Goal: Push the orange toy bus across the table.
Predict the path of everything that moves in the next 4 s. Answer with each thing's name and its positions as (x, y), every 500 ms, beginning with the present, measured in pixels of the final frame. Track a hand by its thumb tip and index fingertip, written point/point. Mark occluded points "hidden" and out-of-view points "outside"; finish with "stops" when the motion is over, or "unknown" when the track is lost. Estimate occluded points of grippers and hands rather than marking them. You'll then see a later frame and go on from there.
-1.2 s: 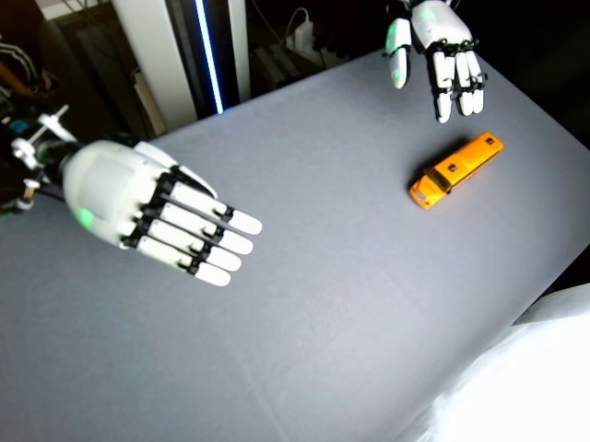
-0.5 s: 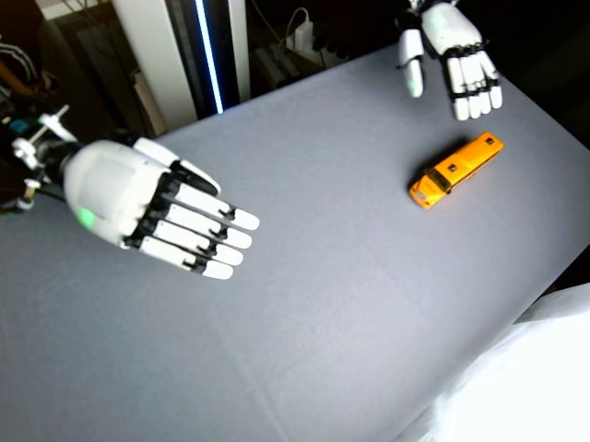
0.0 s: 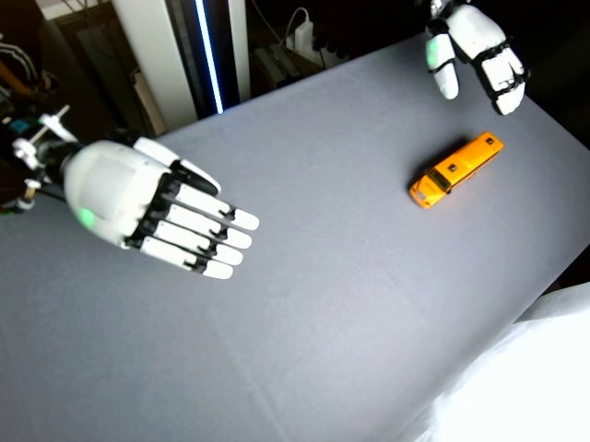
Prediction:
orange toy bus: (456, 169) (456, 169) (456, 169) (443, 180) (430, 190) (376, 228) (324, 268) (266, 311) (216, 350)
left robot hand: (218, 192)/(257, 224) (218, 193)/(257, 225) (218, 193)/(258, 225) (220, 192)/(259, 225) (221, 190)/(260, 225) (221, 190)/(260, 224) (218, 195)/(257, 227) (216, 186)/(254, 223) (213, 168)/(254, 195)
right robot hand: (451, 97)/(504, 112) (466, 99)/(520, 110) (454, 113)/(497, 131) (437, 124)/(484, 144) (421, 135)/(470, 157) (403, 145)/(442, 175) (406, 120)/(457, 151) (404, 85)/(465, 117) (406, 73)/(467, 102)

